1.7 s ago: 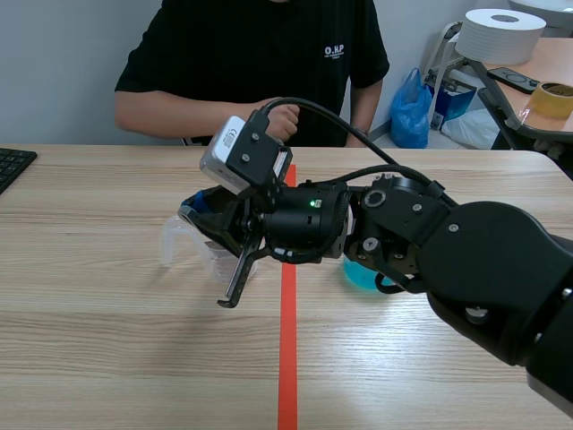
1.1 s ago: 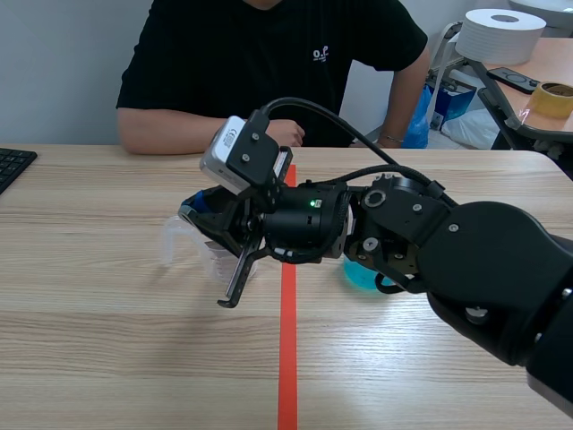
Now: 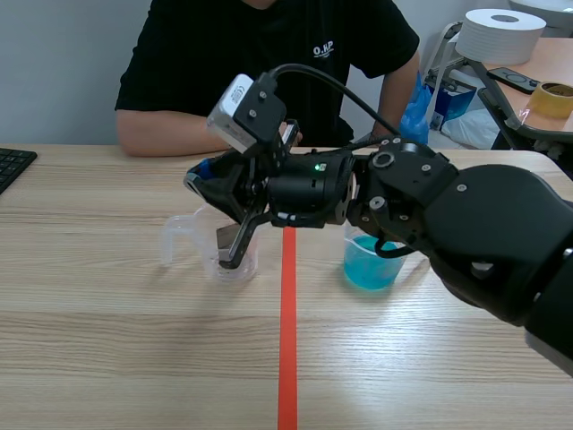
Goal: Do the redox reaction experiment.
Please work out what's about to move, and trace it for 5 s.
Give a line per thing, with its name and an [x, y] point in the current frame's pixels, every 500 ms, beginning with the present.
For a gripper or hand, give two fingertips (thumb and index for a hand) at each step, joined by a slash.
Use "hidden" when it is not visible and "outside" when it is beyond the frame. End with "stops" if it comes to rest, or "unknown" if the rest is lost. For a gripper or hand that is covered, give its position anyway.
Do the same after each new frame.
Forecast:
metal strip with red tab: [233, 231] [247, 224] [257, 220] [259, 221] stops
robot's right gripper: [193, 177]/[193, 177] [220, 164]/[221, 164] [210, 123]/[210, 123] [171, 69]/[171, 69] outside outside outside outside outside [341, 96]/[376, 42] [361, 146]/[393, 97]

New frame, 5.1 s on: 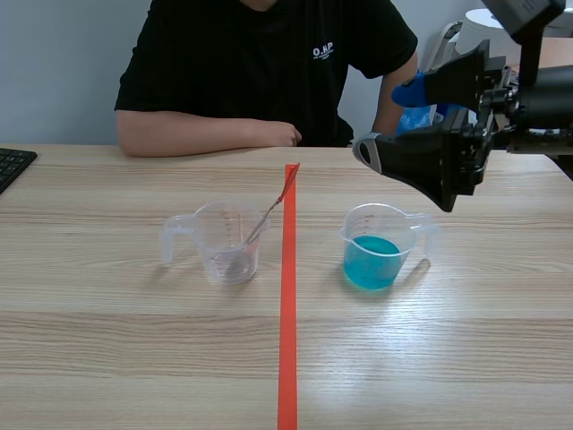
metal strip with red tab: [261, 222] [261, 222] [261, 222] [261, 222] [258, 206] [255, 189] [252, 173] [306, 146] [361, 120] [408, 101] [427, 113]
human hand on the left: [295, 132]/[297, 141] [295, 132]/[297, 141] [295, 132]/[297, 141] [295, 132]/[297, 141] [295, 132]/[297, 141] [295, 132]/[297, 141] [295, 132]/[297, 141] [296, 132]/[298, 141] [296, 132]/[298, 141] [270, 132]/[271, 142] [139, 136]/[134, 148]
robot's right gripper: [364, 148]/[397, 102] [314, 182]/[353, 127] [289, 190]/[320, 139] [280, 204]/[302, 168] [280, 190]/[287, 178] [275, 169]/[277, 166] [265, 129]/[267, 127] [263, 75]/[265, 73] [333, 7]/[335, 6] [456, 43]/[458, 41] [477, 60]/[480, 59]

